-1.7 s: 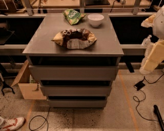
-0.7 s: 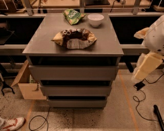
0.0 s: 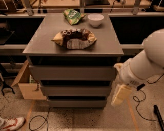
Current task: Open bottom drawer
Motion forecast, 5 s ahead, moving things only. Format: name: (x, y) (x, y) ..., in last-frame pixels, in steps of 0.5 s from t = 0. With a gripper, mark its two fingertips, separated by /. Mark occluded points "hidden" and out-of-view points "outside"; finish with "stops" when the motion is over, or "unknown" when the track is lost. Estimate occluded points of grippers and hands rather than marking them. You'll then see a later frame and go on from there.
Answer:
robot gripper: (114, 66)/(114, 105) (109, 75)/(107, 111) (106, 82)/(103, 115) (103, 89)/(101, 122) (99, 94)/(98, 124) (96, 98)/(95, 124) (93, 101)/(91, 124) (93, 101)/(91, 124) (94, 101)/(92, 123) (94, 100)/(92, 122) (94, 99)/(92, 119)

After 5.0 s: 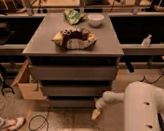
grey drawer: (77, 101) (77, 101) (77, 101) (77, 101) (77, 101) (77, 101) (77, 101) (77, 101) (77, 103) (76, 105) (76, 106)
robot gripper: (94, 99)/(92, 119) (93, 98)/(92, 118) (91, 97)/(90, 117) (91, 97)/(90, 116) (91, 97)/(90, 115) (92, 97)/(90, 115) (93, 97)/(90, 115) (93, 99)/(90, 113) (92, 102)/(90, 112) (92, 104)/(91, 112) (91, 106)/(90, 113)

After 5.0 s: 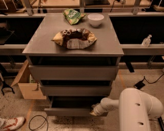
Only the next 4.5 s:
grey drawer: (76, 106) (76, 109) (76, 111) (76, 112) (75, 113) stops
robot gripper: (91, 106)/(90, 113) (91, 111)/(90, 118) (91, 114)/(90, 121) (91, 116)/(90, 124) (92, 118)/(90, 125) (92, 119)/(90, 126) (92, 119)/(90, 128) (93, 118)/(90, 130) (97, 115)/(93, 130) (99, 112)/(95, 130)

